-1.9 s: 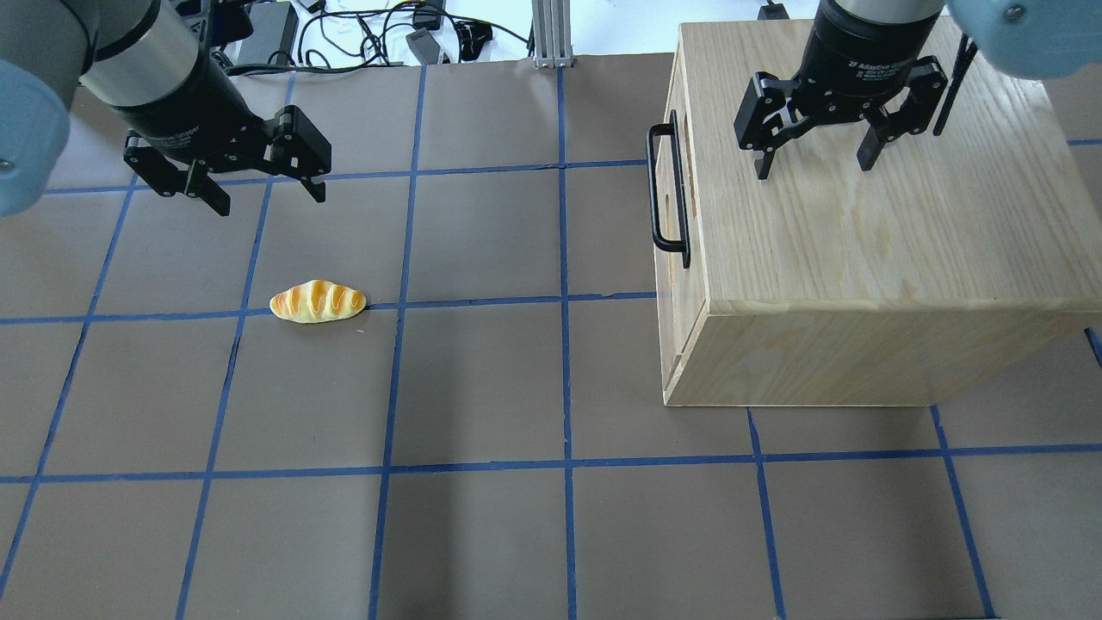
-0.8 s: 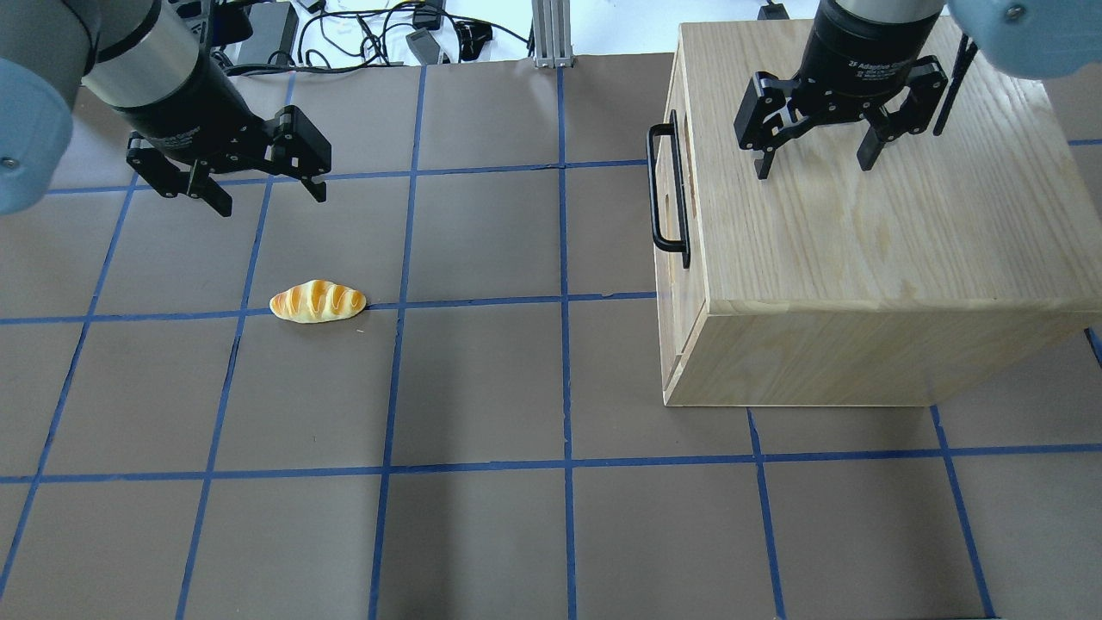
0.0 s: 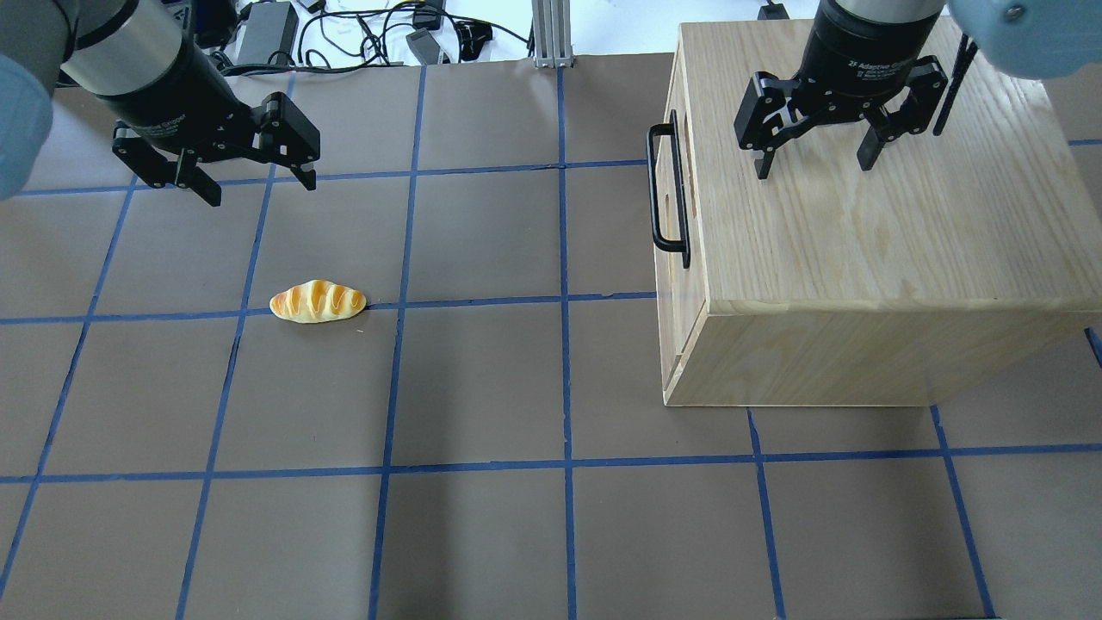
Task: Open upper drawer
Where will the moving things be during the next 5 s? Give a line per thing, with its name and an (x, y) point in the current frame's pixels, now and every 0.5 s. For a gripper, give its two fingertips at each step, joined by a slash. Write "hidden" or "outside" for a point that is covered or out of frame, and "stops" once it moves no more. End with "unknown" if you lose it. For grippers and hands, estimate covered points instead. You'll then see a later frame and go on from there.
robot's left gripper: (222, 199)/(310, 184) (245, 191)/(330, 174) (352, 170)/(432, 141) (458, 179)/(535, 151) (520, 195)/(596, 172) (557, 212)/(630, 182) (573, 212)/(645, 181) (592, 222)/(663, 191) (593, 229)/(664, 199) (585, 225)/(655, 197) (572, 216)/(642, 189)

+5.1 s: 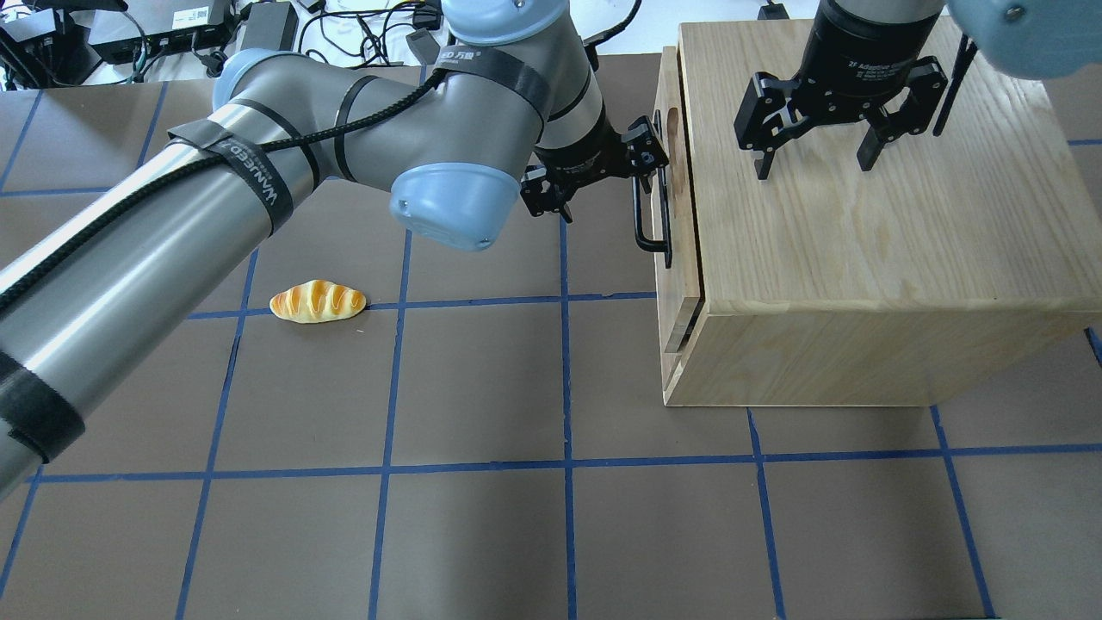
wooden drawer with black handle: (739, 196) (727, 196) (710, 196) (693, 197) (678, 198) (664, 198) (646, 198) (627, 198) (620, 198) stops
robot's left gripper: (570, 215)/(641, 187) (559, 210)/(629, 182) (541, 201)/(610, 173) (526, 195)/(596, 169) (505, 187)/(574, 162) (487, 181)/(556, 160) (465, 176)/(535, 159) (451, 175)/(521, 158) (443, 173)/(513, 157) (434, 170)/(506, 155) (342, 139)/(422, 117)

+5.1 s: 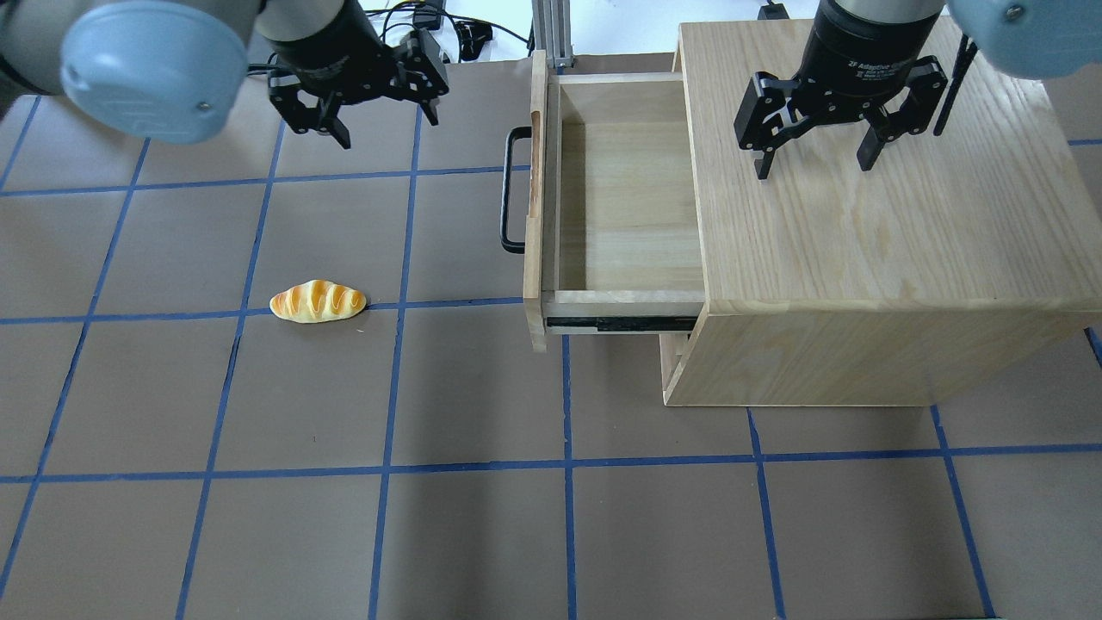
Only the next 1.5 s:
robot's left gripper: (327, 136)/(408, 112) (241, 146)/(326, 121) (182, 163)/(271, 149) (202, 173)/(292, 164)

